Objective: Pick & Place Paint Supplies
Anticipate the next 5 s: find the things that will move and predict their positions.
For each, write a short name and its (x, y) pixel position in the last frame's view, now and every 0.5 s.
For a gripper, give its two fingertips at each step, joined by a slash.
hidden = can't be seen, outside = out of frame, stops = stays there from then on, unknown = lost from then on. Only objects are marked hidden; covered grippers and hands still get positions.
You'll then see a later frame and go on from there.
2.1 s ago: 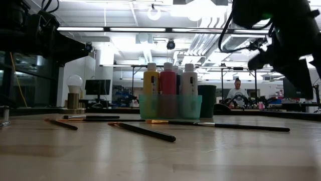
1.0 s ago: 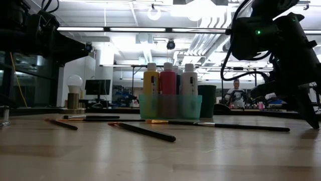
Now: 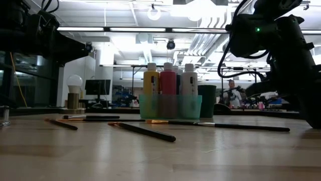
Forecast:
slim black paintbrush: hidden (301, 116) (226, 75) (217, 63) (209, 71) hidden hidden hidden hidden hidden hidden
robot's right gripper: outside (277, 117)/(277, 117) (220, 61)/(220, 61) (209, 44)/(209, 44) (200, 55)/(200, 55) (199, 59)/(202, 59) (192, 58)/(198, 62) (173, 55)/(177, 61) (153, 85)/(155, 88) (146, 108)/(149, 109) (146, 119)/(149, 119)

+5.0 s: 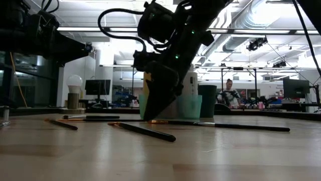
black paintbrush with gold ferrule: (182, 123) (182, 123) (182, 123) (182, 123) (182, 123) (183, 88) (209, 65) (222, 58) (214, 63) (205, 68) (199, 72)
robot's right gripper: (146, 119)/(149, 119) (148, 120)/(151, 119) (148, 120)/(151, 119) (147, 126)/(149, 124) (151, 127)/(151, 127) (149, 80)/(149, 80) (192, 48)/(192, 48) (217, 40)/(217, 40) (201, 45)/(201, 45) (193, 50)/(193, 50) (189, 58)/(189, 58)

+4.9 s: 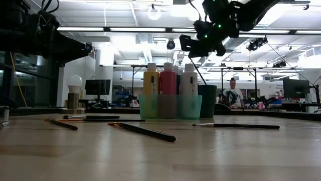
thin paintbrush with silver ferrule: (237, 126) (236, 126) (236, 126) (237, 126) (236, 126) (236, 126) (237, 126) (237, 126) (227, 107) (214, 82) (212, 77)
robot's right gripper: (189, 57)/(189, 57) (187, 58)/(190, 58) (185, 56)/(190, 57) (194, 75)/(193, 79) (190, 99)/(188, 102) (193, 114)/(192, 114) (195, 127)/(193, 126) (195, 130)/(194, 129) (193, 128)/(193, 128) (181, 69)/(181, 69) (216, 43)/(216, 43)

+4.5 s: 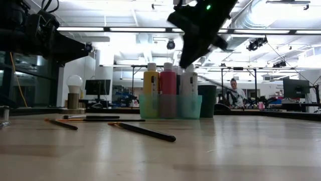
thin paintbrush with silver ferrule: (214, 82) (212, 77) (210, 72) (208, 66) hidden hidden hidden hidden hidden hidden hidden
robot's right gripper: (181, 69)/(181, 69) (216, 43)/(216, 43) (223, 48)/(223, 48) (202, 51)/(202, 51) (195, 61)/(195, 61) (193, 62)/(198, 63) (184, 51)/(190, 55) (186, 49)/(191, 55) (197, 30)/(197, 39) (231, 26)/(227, 35) (239, 30)/(235, 37)

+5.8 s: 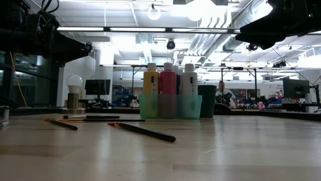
wide paintbrush with black bristles: (92, 117) (92, 117) (92, 117) (92, 117) (92, 117) (92, 117) (91, 114) (90, 110) (109, 74) (136, 29) hidden
robot's left gripper: (88, 52)/(85, 45) (87, 53)/(84, 41) (74, 60)/(77, 48) (67, 86)/(71, 81) (68, 106)/(70, 106) (65, 115)/(67, 116) (69, 117)/(70, 118) (69, 118)/(69, 118) (81, 68)/(81, 68) (123, 26)/(123, 26) (156, 4)/(156, 4)
robot's right gripper: (239, 30)/(235, 37) (239, 30)/(235, 37) (239, 30)/(235, 37) (239, 30)/(235, 37) (239, 30)/(235, 37) (239, 30)/(235, 37) (239, 30)/(235, 37) (239, 30)/(235, 37) (239, 30)/(235, 37) (239, 30)/(235, 37) (237, 9)/(234, 27)

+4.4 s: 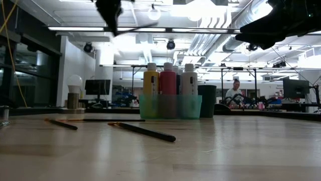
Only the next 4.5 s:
wide paintbrush with black bristles: (136, 29) hidden hidden hidden hidden hidden hidden hidden (201, 41) (206, 63)
robot's left gripper: (115, 32)/(115, 32) (152, 6)/(152, 6) (170, 2)/(170, 2) outside outside outside outside outside outside/(149, 2) (136, 19)/(138, 20)
robot's right gripper: (239, 30)/(235, 37) (237, 11)/(234, 28) (235, 11)/(235, 29) outside/(225, 10) outside/(202, 1) outside outside outside (195, 31)/(196, 32) (202, 53)/(203, 53)

